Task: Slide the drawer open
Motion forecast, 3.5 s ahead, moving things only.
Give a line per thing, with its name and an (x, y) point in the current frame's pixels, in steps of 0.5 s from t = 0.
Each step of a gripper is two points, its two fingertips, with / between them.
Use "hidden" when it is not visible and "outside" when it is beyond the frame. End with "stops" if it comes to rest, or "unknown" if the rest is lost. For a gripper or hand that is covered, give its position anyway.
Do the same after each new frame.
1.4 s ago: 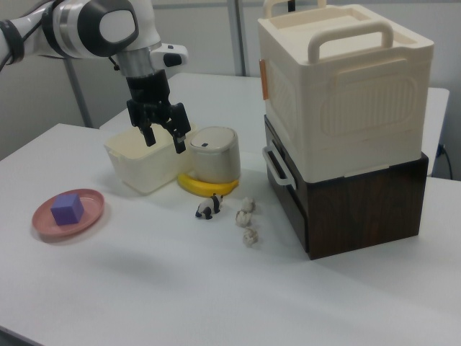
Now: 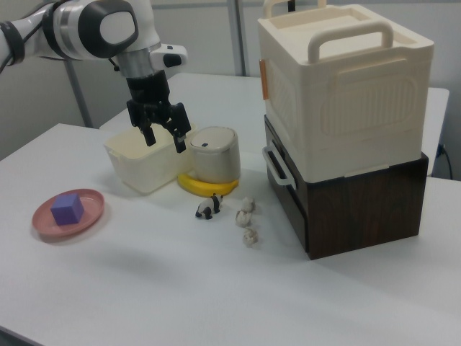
wooden drawer with white handle: (326, 161) (326, 161) (326, 161) (326, 161) (319, 163) (309, 166) (298, 168) (287, 171)
gripper: (182, 151)/(154, 145) (208, 147)/(173, 151) (249, 158)/(217, 166) (276, 163)/(249, 172) (280, 164)/(262, 172) (270, 169)/(259, 174) (218, 165)/(207, 169) (176, 154)/(158, 156)

